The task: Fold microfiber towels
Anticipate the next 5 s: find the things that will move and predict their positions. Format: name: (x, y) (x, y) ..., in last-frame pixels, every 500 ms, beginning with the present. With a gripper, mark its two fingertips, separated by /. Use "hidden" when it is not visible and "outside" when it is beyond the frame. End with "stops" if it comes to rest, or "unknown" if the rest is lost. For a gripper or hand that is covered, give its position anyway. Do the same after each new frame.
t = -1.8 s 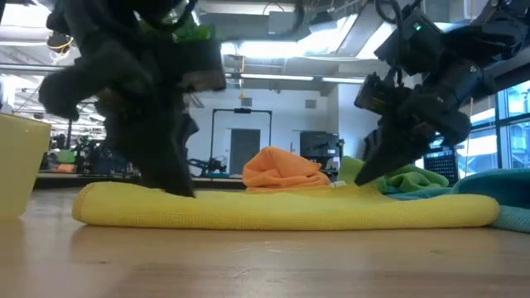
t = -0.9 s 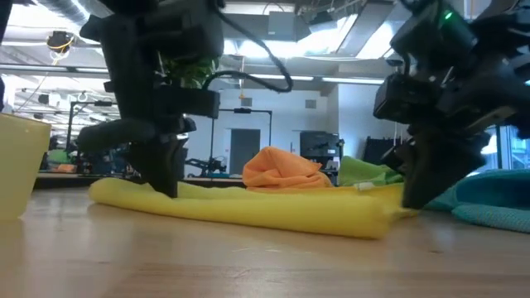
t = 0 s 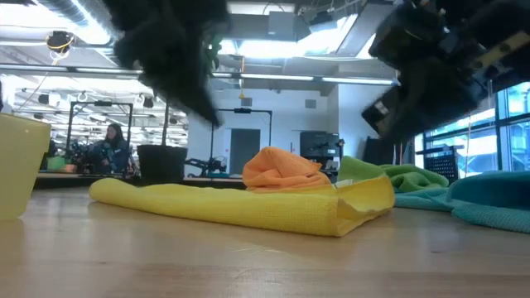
yellow microfiber towel: (257, 206) (257, 206) (257, 206) (257, 206) (257, 206) (257, 206) (257, 206) (257, 206) (257, 206) (255, 201) (249, 188)
robot's left gripper: (222, 120)/(221, 120) (230, 30)/(229, 27) (241, 59)/(240, 57) (258, 74)/(258, 71) (266, 96)/(266, 91) (276, 112)/(277, 105) (320, 147)/(321, 156) (326, 202)/(323, 229) (311, 215)/(302, 243) (308, 222)/(307, 223) (309, 160)/(309, 160)
robot's right gripper: (383, 136)/(379, 138) outside/(333, 0) (338, 17)/(333, 21) (338, 19)/(333, 22) (340, 24)/(335, 28) (344, 38)/(339, 42) (346, 44)/(341, 47) (347, 46)/(342, 50) (348, 48)/(343, 52) (364, 28)/(359, 32) (405, 109)/(399, 110)

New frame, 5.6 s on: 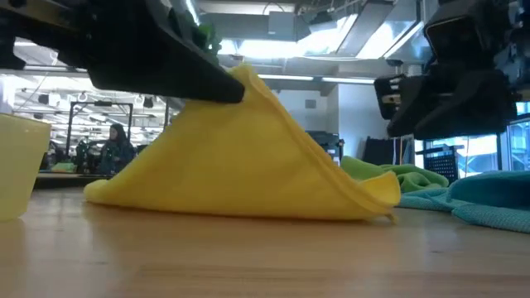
yellow microfiber towel: (240, 164) (242, 168) (243, 167) (238, 151) (238, 151) (236, 153) (239, 161) (253, 158) (269, 141) (254, 122) (257, 121)
teal microfiber towel: (480, 199) (480, 200) (480, 202) (480, 202) (480, 204) (480, 203) (481, 199) (481, 186) (482, 171) (481, 166) (471, 193)
robot's left gripper: (241, 95)/(241, 95) (248, 99)/(248, 99) (252, 97)/(252, 97) (243, 67)/(243, 67) (242, 67)/(242, 67) (236, 68)/(236, 68) (226, 88)/(226, 88) (257, 114)/(257, 114) (266, 69)/(266, 69) (257, 32)/(257, 32) (257, 33)/(257, 33)
robot's right gripper: (415, 135)/(388, 132) (418, 182)/(356, 161) (398, 200)/(348, 169) (382, 190)/(339, 161) (360, 223)/(330, 193) (356, 221)/(345, 209) (367, 212)/(365, 210) (359, 151)/(358, 151) (363, 100)/(362, 100) (369, 80)/(368, 80) (377, 76)/(376, 77)

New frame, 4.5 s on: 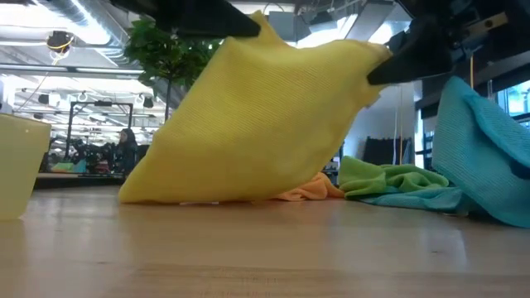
yellow microfiber towel: (254, 122) (257, 121) (265, 117) (285, 101) (286, 96) (289, 99) (340, 167) (327, 172) (308, 168) (298, 163) (296, 162)
teal microfiber towel: (481, 166) (471, 193) (466, 198) stops
robot's left gripper: (257, 32)/(257, 32) (257, 33)/(257, 33) (256, 36)/(256, 36) (246, 2)/(246, 2) (242, 0)/(242, 0) (226, 3)/(226, 3) (157, 44)/(157, 44) (188, 25)/(187, 24) (253, 45)/(229, 28) (249, 75)/(235, 65) (270, 75)/(267, 59)
robot's right gripper: (369, 80)/(368, 80) (377, 76)/(376, 77) (356, 74)/(356, 74) (350, 13)/(350, 13) (347, 11)/(347, 11) (379, 40)/(379, 40) (476, 138)/(476, 138) (409, 130)/(409, 130) (349, 136)/(349, 136) (324, 143)/(324, 143) (323, 143)/(323, 143)

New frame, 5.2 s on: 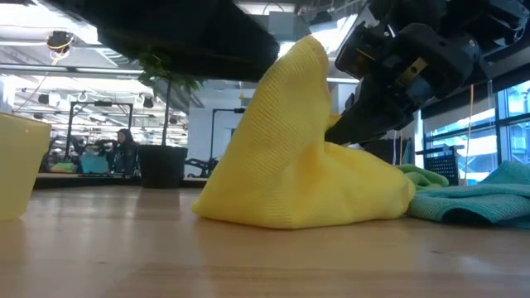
yellow microfiber towel: (296, 162) (298, 165) (300, 167) (303, 161) (307, 145) (299, 157) (286, 188) (285, 194) stops
robot's left gripper: (276, 71)/(275, 53) (310, 62)/(317, 44) (299, 87)/(305, 83) (265, 57)/(265, 57) (217, 72)/(217, 72) (206, 67)/(206, 67) (218, 150)/(218, 150) (209, 174)/(209, 174) (212, 155)/(216, 159) (216, 135)/(219, 137) (229, 96)/(231, 94)
robot's right gripper: (323, 143)/(323, 143) (323, 143)/(323, 143) (323, 143)/(323, 143) (332, 149)/(331, 149) (391, 144)/(391, 145) (392, 130)/(392, 130) (351, 173)/(351, 173) (352, 207)/(352, 207) (350, 205)/(349, 205) (346, 202)/(343, 200) (338, 188)/(334, 187)

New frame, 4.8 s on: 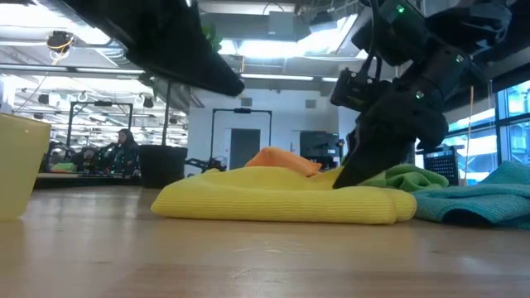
yellow microfiber towel: (283, 196) (283, 196) (283, 196) (283, 196) (283, 197) (281, 199) (277, 201) stops
robot's left gripper: (238, 91)/(241, 89) (228, 99)/(230, 97) (233, 95)/(235, 92) (245, 137)/(249, 136) (213, 169)/(217, 170) (220, 167)/(224, 168) (208, 192)/(212, 195) (217, 151)/(222, 152) (220, 60)/(221, 56) (193, 29)/(187, 17) (191, 12)/outside
robot's right gripper: (336, 189)/(332, 188) (342, 189)/(337, 188) (343, 141)/(337, 145) (323, 132)/(318, 137) (311, 170)/(309, 172) (327, 193)/(326, 191) (335, 200)/(333, 198) (322, 171)/(321, 173) (310, 76)/(298, 91) outside/(313, 28) outside/(321, 13)

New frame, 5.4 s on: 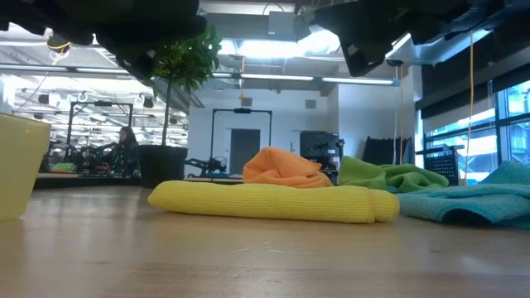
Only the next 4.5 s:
yellow microfiber towel: (274, 202) (274, 202) (274, 202) (274, 202) (274, 202) (274, 202) (273, 201) (276, 198) (281, 188) (283, 169)
robot's left gripper: (203, 24)/(196, 10) (221, 40)/(214, 31) (201, 91)/(182, 83) (216, 156)/(202, 165) (215, 192)/(191, 214) (218, 200)/(200, 226) (207, 214)/(201, 222) (214, 204)/(214, 204) (226, 196)/(226, 196) (229, 162)/(229, 162)
robot's right gripper: outside/(319, 15) outside/(326, 9) outside/(326, 9) outside/(327, 8) outside/(324, 12) outside/(324, 13) outside (436, 75)/(380, 79) (361, 204)/(328, 162) (344, 223)/(330, 179)

